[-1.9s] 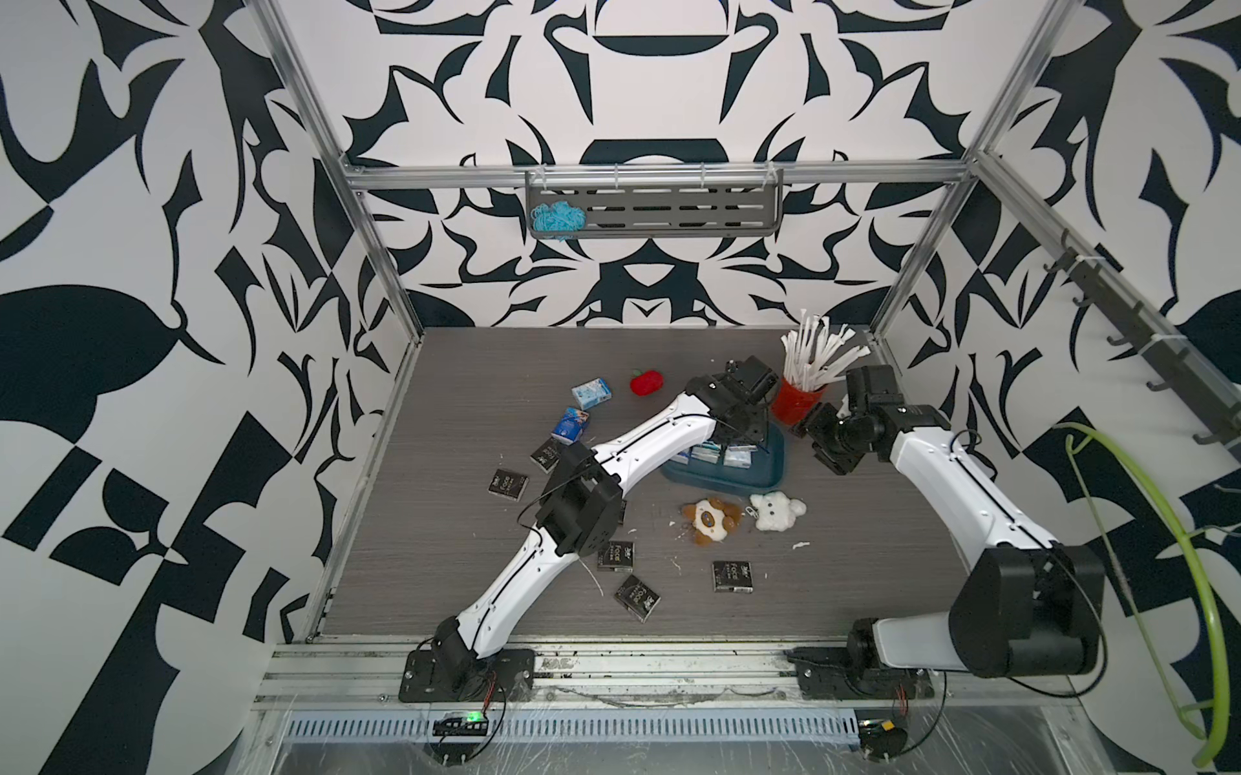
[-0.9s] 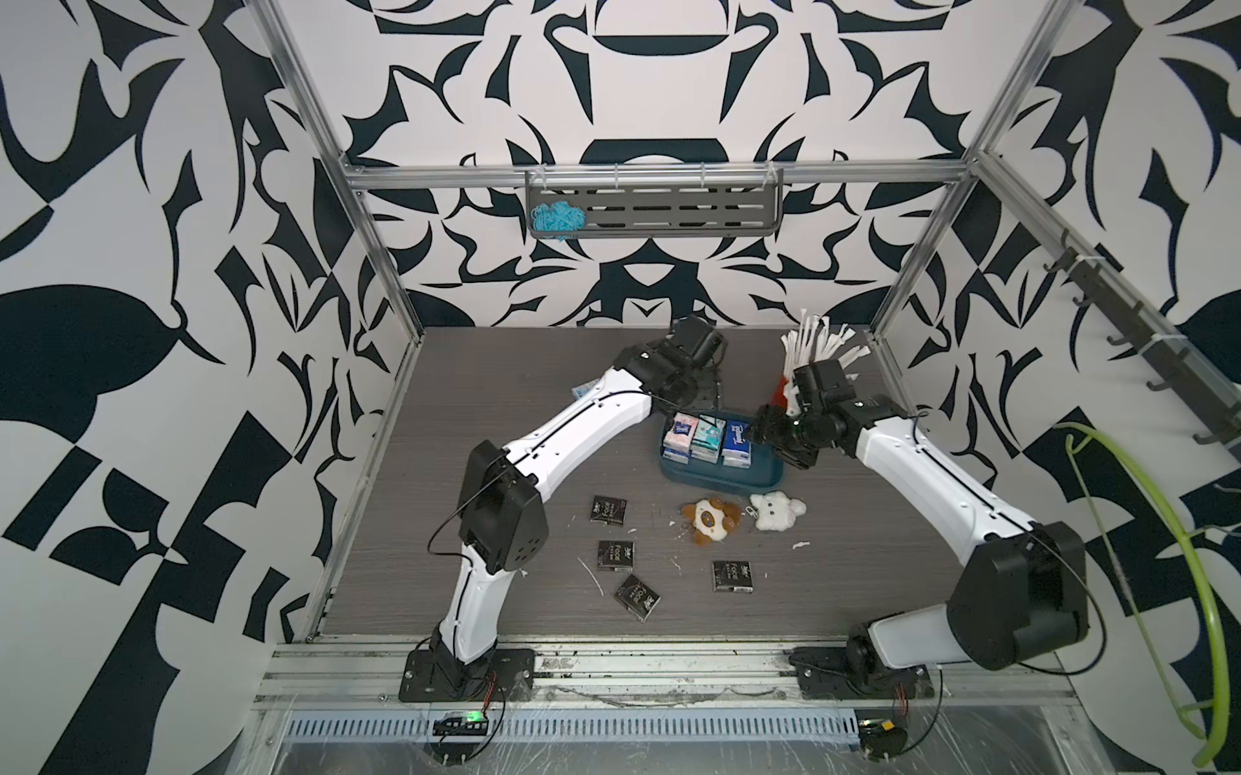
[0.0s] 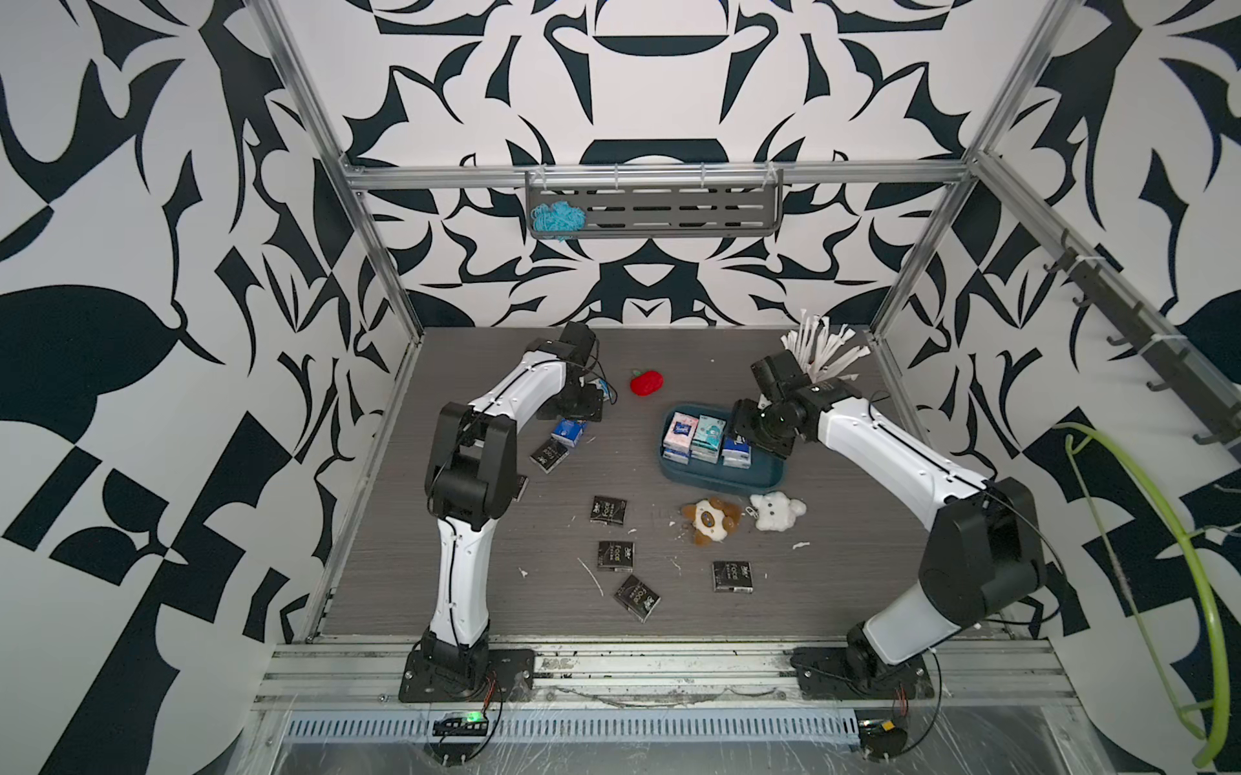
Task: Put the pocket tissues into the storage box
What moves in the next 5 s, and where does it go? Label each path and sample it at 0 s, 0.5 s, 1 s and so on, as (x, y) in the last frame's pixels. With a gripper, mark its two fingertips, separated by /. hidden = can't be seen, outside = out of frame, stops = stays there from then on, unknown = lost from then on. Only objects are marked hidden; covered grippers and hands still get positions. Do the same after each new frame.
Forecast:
dark blue tissue pack: (570, 424) (570, 424) (573, 429) (577, 435) (652, 438) (747, 450) (760, 458) stops
robot's left gripper: (557, 416)/(594, 418) (555, 423)/(591, 425) (565, 423)/(591, 423) (574, 431)/(586, 430) (644, 425)/(659, 422) (750, 438)/(766, 436) (765, 441)/(782, 438) (743, 439)/(780, 435) (685, 376)/(720, 369) (598, 367)/(630, 360) (585, 376)/(615, 372)
robot's right gripper: (726, 429)/(755, 443) (726, 426)/(755, 440) (734, 421)/(763, 435) (761, 430)/(790, 446) (784, 433)/(811, 451) (792, 425)/(819, 444) (809, 412)/(834, 433) (802, 413)/(826, 434) (757, 414)/(784, 430) (740, 416)/(767, 431) (736, 404)/(762, 419)

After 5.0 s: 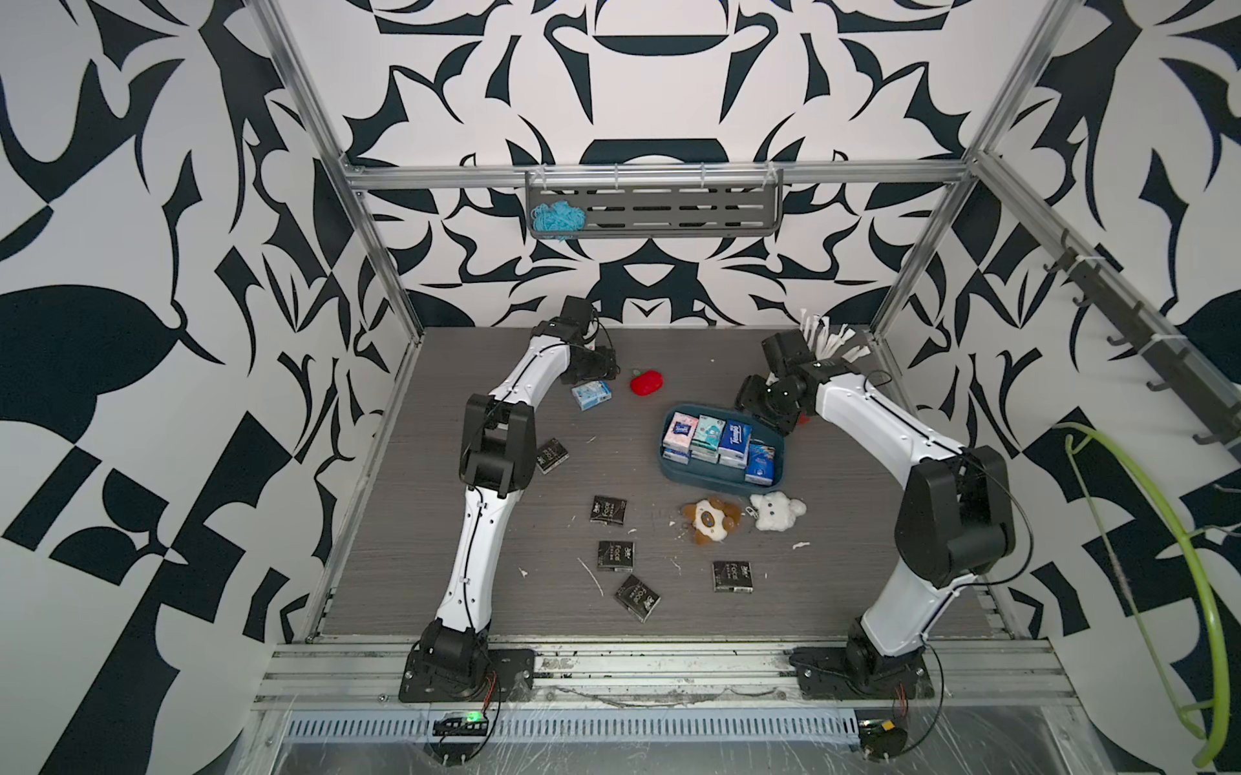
light blue tissue pack: (591, 393) (589, 411) (589, 415) (589, 416) (620, 417) (703, 438) (750, 445) (762, 448) stops
robot's left gripper: (585, 376)/(615, 372) (579, 404)/(610, 399) (580, 412)/(612, 409) (583, 414)/(600, 414) (601, 407)/(620, 406) (707, 433)/(728, 434) (748, 443)/(768, 444) (749, 442)/(785, 442) (707, 426)/(747, 424) (644, 455)/(684, 446) (608, 479)/(649, 468)
robot's right gripper: (736, 404)/(762, 419) (729, 397)/(755, 413) (734, 402)/(761, 417) (742, 414)/(769, 429) (757, 425)/(785, 441) (794, 447)/(821, 469) (811, 448)/(838, 472) (811, 449)/(839, 472) (785, 452)/(814, 470) (728, 496)/(778, 502) (719, 556)/(770, 555)

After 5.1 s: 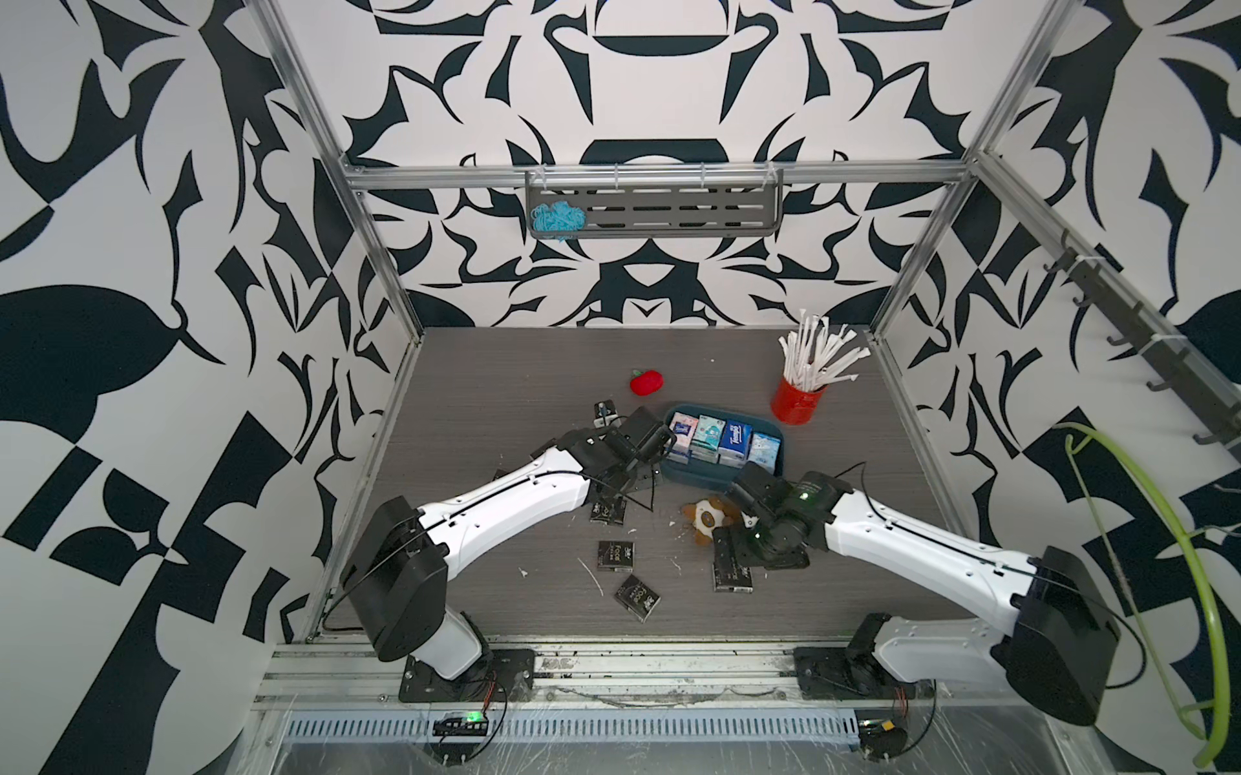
black tissue pack: (733, 575) (733, 575) (734, 575) (727, 555) (698, 499) (690, 450) (689, 453) (688, 459) hidden hidden hidden
robot's left gripper: (606, 478)/(648, 467) (578, 479)/(620, 466) (557, 487)/(598, 472) (552, 480)/(591, 464) (550, 465)/(587, 447) (548, 471)/(585, 452) (546, 475)/(583, 456) (541, 475)/(578, 456) (513, 486)/(547, 460) (504, 493)/(534, 463) (502, 492)/(534, 464)
robot's right gripper: (715, 561)/(764, 559) (704, 578)/(751, 576) (713, 572)/(745, 571) (707, 560)/(737, 560) (674, 502)/(701, 492) (677, 442)/(701, 439) (671, 450)/(695, 450) (665, 443)/(705, 445) (604, 502)/(647, 491) (583, 523)/(631, 514) (583, 505)/(625, 511)

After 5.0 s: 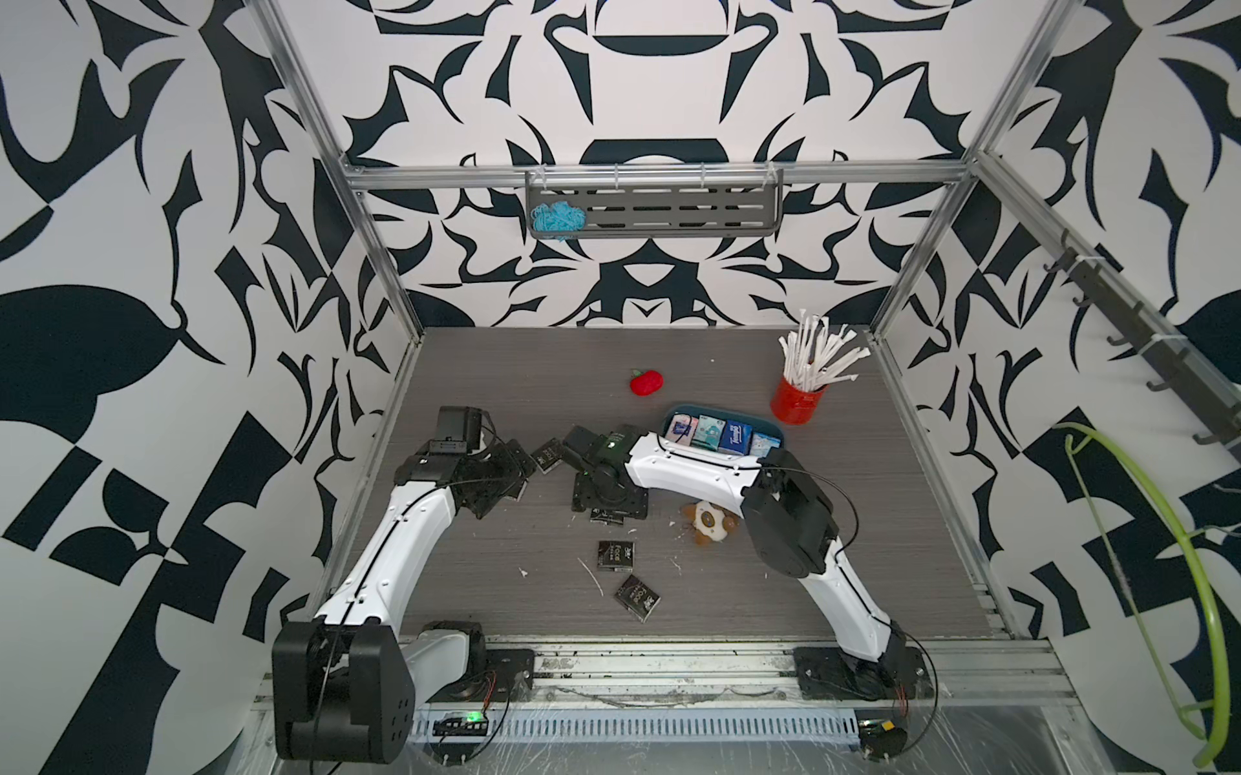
black tissue pack: (609, 510) (609, 510) (644, 471) (687, 450) (692, 453) (694, 457) hidden (696, 461) stops
black tissue pack: (615, 554) (615, 554) (615, 554) (615, 554) (615, 554) (615, 554) (615, 554) (615, 554) (615, 550) (631, 521) (696, 453)
robot's left gripper: (502, 492)/(534, 464) (505, 492)/(537, 466) (522, 481)/(551, 455) (553, 467)/(584, 446) (552, 456)/(583, 434) (553, 456)/(585, 435) (548, 484)/(580, 462) (537, 489)/(570, 467) (529, 493)/(562, 471) (533, 495)/(566, 473) (543, 477)/(574, 455)
robot's right gripper: (583, 505)/(625, 511) (592, 503)/(618, 509) (624, 463)/(651, 468) (678, 436)/(703, 437) (661, 437)/(700, 436) (667, 446)/(706, 448) (601, 519)/(647, 511) (585, 551)/(632, 544) (597, 553)/(627, 550) (610, 511)/(636, 512) (678, 446)/(702, 450)

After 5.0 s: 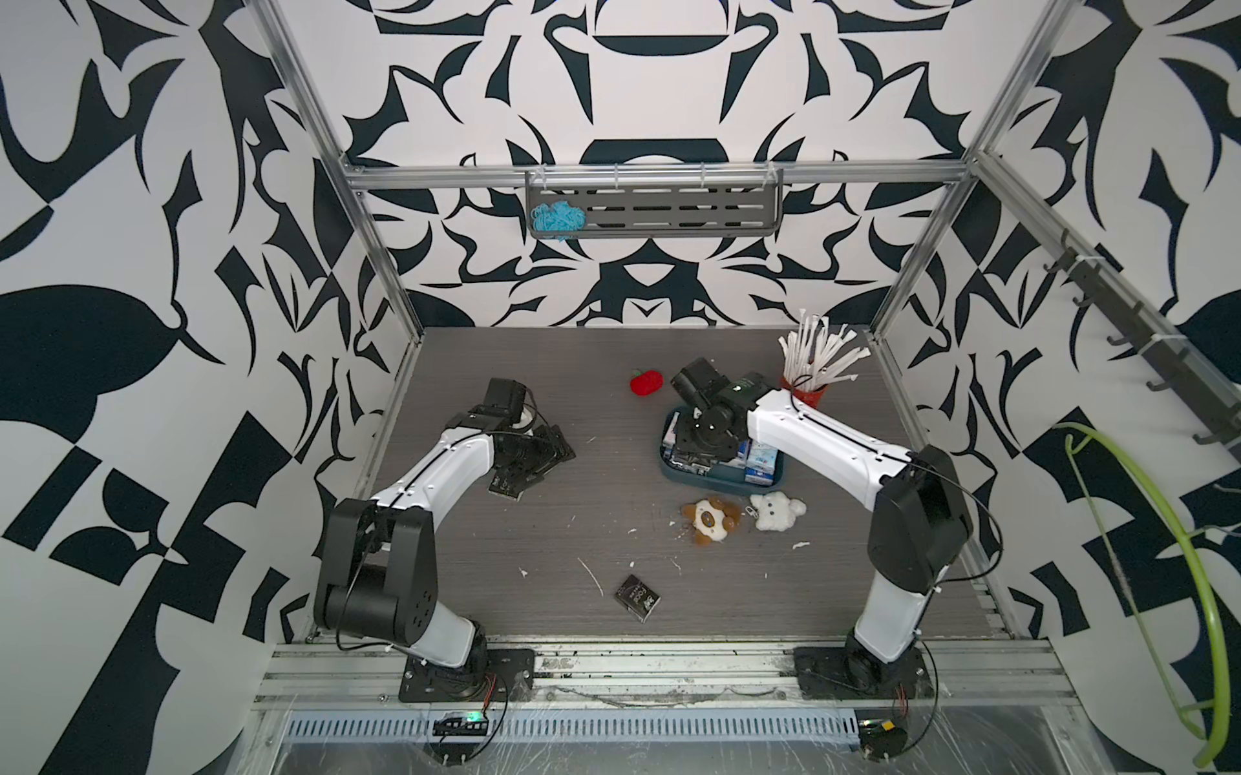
black tissue pack: (696, 453) (733, 463) (729, 469) (729, 469) (729, 469) (729, 469) (729, 469) (729, 469) hidden (729, 469) (729, 469)
black tissue pack: (636, 595) (636, 595) (636, 595) (636, 595) (636, 595) (636, 595) (640, 596) (645, 584) (671, 517) (723, 466) (721, 461)
robot's left gripper: (543, 477)/(574, 455) (548, 464)/(577, 441) (546, 464)/(575, 441) (549, 466)/(579, 445) (546, 473)/(577, 452) (529, 479)/(559, 455) (527, 478)/(557, 455) (525, 479)/(555, 455) (526, 474)/(556, 450) (527, 461)/(557, 437) (524, 458)/(554, 434)
robot's right gripper: (678, 446)/(702, 451) (715, 458)/(740, 460) (700, 456)/(739, 460) (647, 507)/(690, 504) (592, 598)/(638, 576) (608, 621)/(649, 596) (626, 598)/(650, 582) (628, 593)/(643, 581) (658, 512)/(675, 502) (710, 462)/(725, 453) (708, 463)/(723, 450)

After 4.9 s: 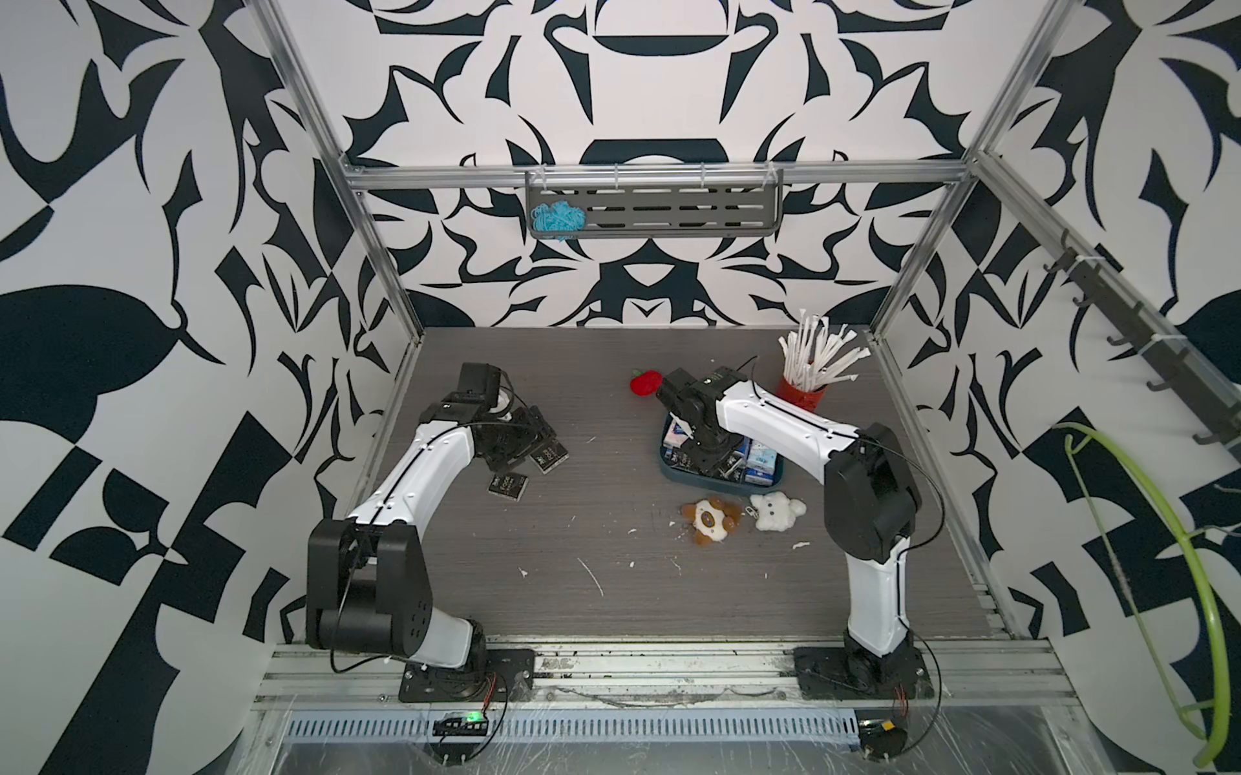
black tissue pack: (549, 453) (549, 453) (549, 453) (549, 453) (550, 453) (553, 453) (554, 450) (556, 449) (556, 448) (567, 443) (576, 440)
robot's left gripper: (524, 458)/(554, 434) (525, 454)/(555, 430) (525, 434)/(555, 412) (525, 431)/(556, 411) (528, 450)/(559, 431) (541, 468)/(572, 450) (536, 455)/(575, 436) (532, 457)/(573, 444) (543, 457)/(572, 449) (548, 456)/(570, 450) (604, 448)/(629, 445)
robot's right gripper: (709, 461)/(722, 449) (703, 462)/(730, 445) (694, 463)/(725, 458) (689, 453)/(727, 453) (696, 447)/(737, 451) (705, 444)/(747, 451) (709, 450)/(750, 457) (708, 453)/(750, 460) (709, 454)/(750, 461) (715, 456)/(758, 465) (761, 464)/(802, 488)

